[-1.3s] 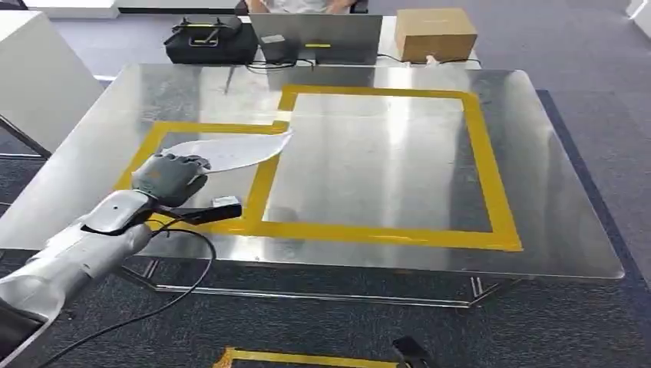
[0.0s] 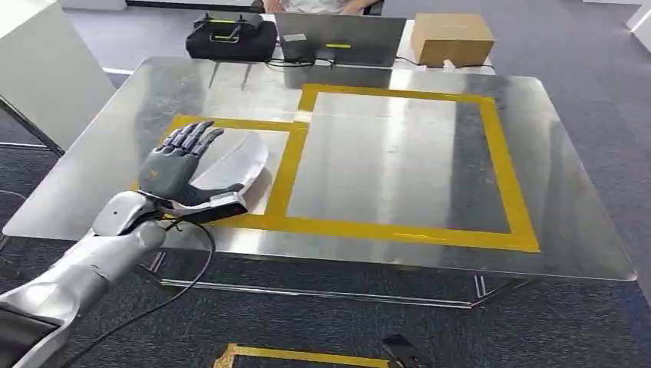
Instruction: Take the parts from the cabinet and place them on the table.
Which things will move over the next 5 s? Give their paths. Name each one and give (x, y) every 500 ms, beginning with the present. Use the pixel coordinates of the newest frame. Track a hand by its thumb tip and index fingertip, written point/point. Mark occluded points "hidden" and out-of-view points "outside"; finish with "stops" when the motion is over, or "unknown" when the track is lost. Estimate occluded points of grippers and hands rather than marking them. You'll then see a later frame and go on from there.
white curved plastic part: (230, 171) (225, 161) (221, 150) (217, 140) (230, 116) (232, 102) (272, 93) (329, 84) (403, 84) (471, 93) (555, 112)
left robot hand: (242, 187)/(223, 130) (233, 218)/(221, 163) (224, 249)/(219, 195) (216, 281)/(218, 228) (186, 340)/(181, 304) outside outside outside outside outside outside

